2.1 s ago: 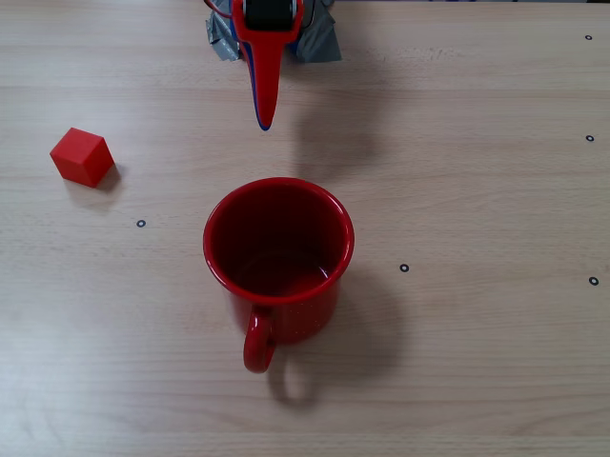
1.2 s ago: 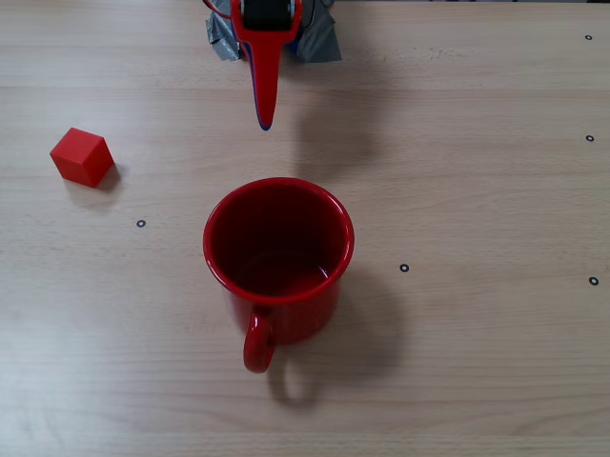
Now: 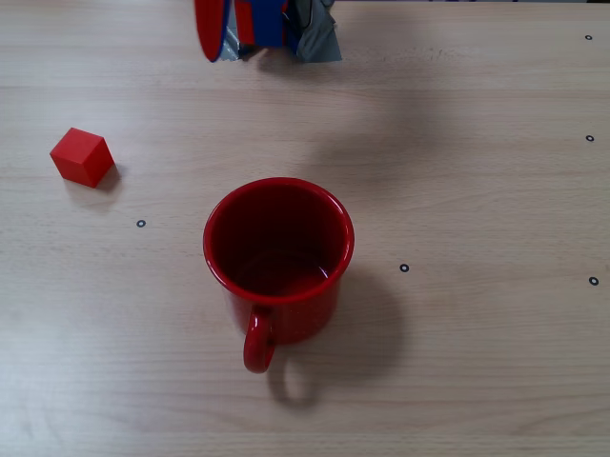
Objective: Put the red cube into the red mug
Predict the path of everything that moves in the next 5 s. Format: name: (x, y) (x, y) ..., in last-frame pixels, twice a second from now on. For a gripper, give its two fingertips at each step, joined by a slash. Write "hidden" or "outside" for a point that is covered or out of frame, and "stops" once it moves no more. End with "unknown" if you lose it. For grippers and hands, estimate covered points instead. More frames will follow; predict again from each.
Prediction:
red and blue gripper: (212, 60)/(214, 60) (147, 34)/(151, 36) (88, 35)/(95, 36) (58, 58)/(67, 59) (54, 86)/(64, 81) (54, 109)/(70, 95) (37, 145)/(77, 108) (26, 160)/(92, 109) (22, 172)/(102, 114) (14, 190)/(96, 127) (17, 204)/(92, 140)

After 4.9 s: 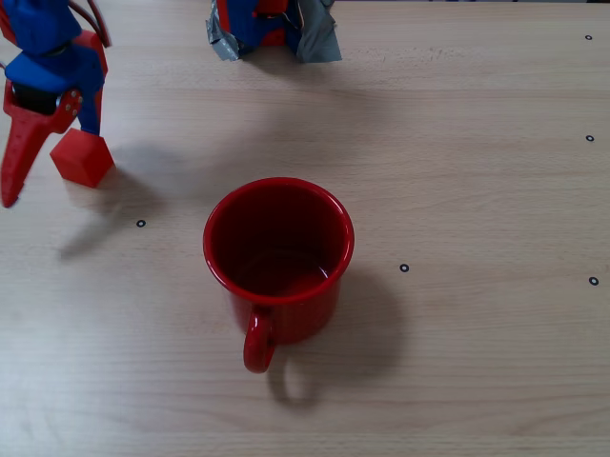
red cube: (82, 158) (81, 158) (80, 157) (73, 122) (72, 52) (103, 12) (163, 53) (231, 143) (273, 201) (275, 214) (272, 253)
red and blue gripper: (8, 206)/(91, 139) (46, 194)/(92, 141) (62, 182)/(92, 141) (61, 143)/(87, 110) (62, 74)/(87, 43) (98, 33)/(117, 6) (162, 73)/(173, 46) (232, 163)/(235, 130) (276, 222)/(274, 186) (280, 233)/(276, 199) (268, 269)/(268, 202)

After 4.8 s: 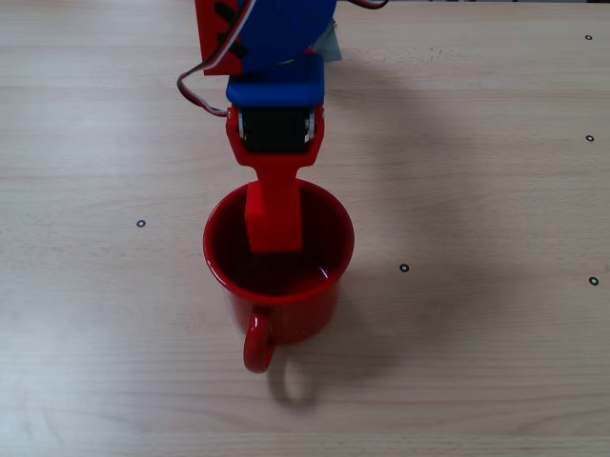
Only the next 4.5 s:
red cube: (274, 218) (272, 277) stops
red and blue gripper: (279, 236)/(274, 203) (260, 269)/(263, 195) (255, 205)/(259, 175) (240, 125)/(244, 122) outside outside (273, 79)/(271, 83) (276, 126)/(275, 128) stops

